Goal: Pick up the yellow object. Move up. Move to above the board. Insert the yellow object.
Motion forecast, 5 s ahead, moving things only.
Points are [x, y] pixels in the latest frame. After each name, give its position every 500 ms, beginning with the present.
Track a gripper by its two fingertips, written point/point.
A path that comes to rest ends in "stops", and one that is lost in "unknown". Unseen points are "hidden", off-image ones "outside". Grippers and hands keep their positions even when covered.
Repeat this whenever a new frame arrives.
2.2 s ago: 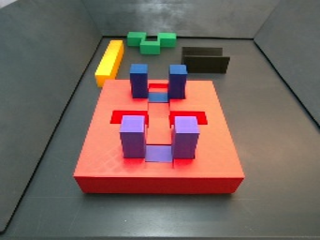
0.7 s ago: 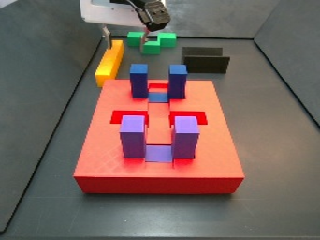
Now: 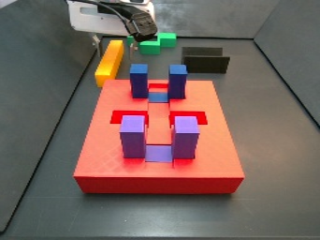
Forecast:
yellow rectangular bar: [110, 62] [110, 62] [110, 62] [112, 62] [113, 62] [113, 63] [114, 61] [110, 34] hidden hidden hidden
gripper: [130, 58]/[101, 55] [127, 59]/[98, 56] [127, 65]/[99, 62] [120, 64]/[107, 63] [120, 64]/[107, 63] [121, 64]/[108, 64] [121, 65]/[108, 65] [118, 40]/[104, 39] outside outside outside

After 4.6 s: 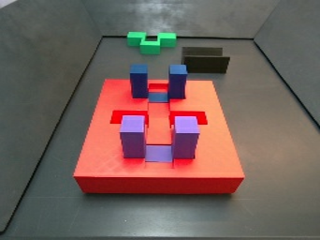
yellow rectangular bar: hidden hidden hidden hidden hidden [178, 70] [175, 79] [163, 82] [155, 84] [158, 84] [158, 90]
gripper: outside outside outside outside [194, 27]/[166, 27] [187, 75]/[161, 75] [186, 78]/[163, 77] [173, 83]/[149, 82] [166, 85]/[142, 84] [169, 84]/[145, 83] [168, 87]/[144, 86]

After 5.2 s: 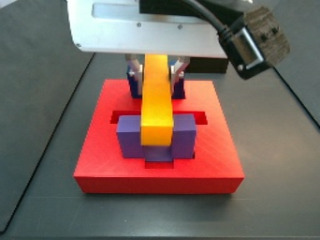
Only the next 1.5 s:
yellow rectangular bar: [157, 93] [162, 99] [162, 108] [162, 117]
gripper: [167, 91]/[143, 91] [171, 96]/[148, 96] [170, 109]/[148, 107] [171, 116]/[150, 114]

